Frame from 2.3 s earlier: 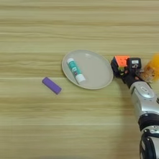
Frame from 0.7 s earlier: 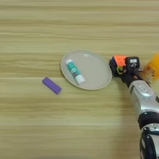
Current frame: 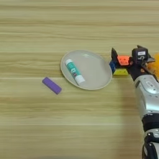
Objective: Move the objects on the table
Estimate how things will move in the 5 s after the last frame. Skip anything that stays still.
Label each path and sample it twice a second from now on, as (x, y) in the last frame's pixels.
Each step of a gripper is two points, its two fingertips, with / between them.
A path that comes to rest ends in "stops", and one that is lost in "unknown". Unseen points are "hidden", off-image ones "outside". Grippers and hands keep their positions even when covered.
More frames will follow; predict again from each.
grey round plate: (86, 70) (86, 70) (86, 70) (86, 70) (86, 70) (86, 70) (86, 70) (84, 70) (80, 69) stops
green and white glue stick: (75, 72) (75, 72) (75, 72) (75, 72) (75, 72) (75, 72) (75, 72) (74, 72) (71, 72) stops
Rubik's cube: (121, 65) (121, 65) (121, 65) (121, 65) (121, 65) (121, 65) (121, 65) (118, 64) (112, 62) stops
orange juice bottle: (155, 66) (155, 66) (155, 66) (155, 66) (155, 66) (156, 65) (153, 62) (143, 54) (128, 45) (108, 53) (91, 60)
black two-finger gripper: (113, 47)/(138, 45) (130, 27)/(158, 28) (158, 30)/(158, 34) (154, 44)/(158, 46) (147, 54)/(158, 55) (144, 58)/(158, 58) (142, 58)/(157, 58) (130, 50)/(149, 49) (112, 41)/(134, 39) (94, 50)/(114, 47) (79, 58)/(98, 52)

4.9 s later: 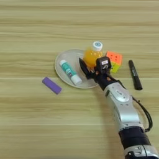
black marker pen: (135, 75) (135, 75) (135, 75) (135, 75) (135, 75) (135, 75) (135, 75) (135, 75) (135, 75) (133, 75) (128, 73)
black two-finger gripper: (79, 58)/(98, 52) (79, 58)/(99, 52) (79, 58)/(101, 52) (79, 59)/(103, 52) (85, 65)/(107, 57) (100, 72)/(124, 64) (117, 74)/(142, 70) (121, 78)/(145, 78) (124, 77)/(143, 77) (126, 76)/(137, 77) (125, 76)/(131, 75)

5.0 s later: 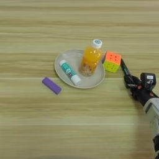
Rubik's cube: (112, 62) (112, 62) (111, 62) (111, 62) (111, 62) (111, 62) (111, 62) (111, 62) (111, 62) (111, 61) (118, 57)
black marker pen: (128, 73) (125, 73) (123, 72) (123, 72) (123, 72) (123, 72) (123, 72) (123, 72) hidden hidden hidden
black two-finger gripper: (125, 76)/(131, 75) (121, 75)/(127, 74) (117, 75)/(126, 74) (115, 71)/(132, 70) (112, 68)/(133, 66) (107, 67)/(130, 64) (104, 64)/(126, 62) (100, 63)/(122, 59) (99, 61)/(119, 58) (102, 58)/(118, 55) (108, 53)/(126, 52)

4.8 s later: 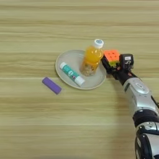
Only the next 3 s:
Rubik's cube: (111, 60) (129, 53) (145, 68) (146, 70) stops
black two-finger gripper: (102, 56)/(119, 54) (118, 50)/(136, 48) (136, 65)/(152, 64) (138, 67)/(154, 66) (135, 59)/(158, 60) (131, 53)/(157, 53) (128, 70)/(150, 62)

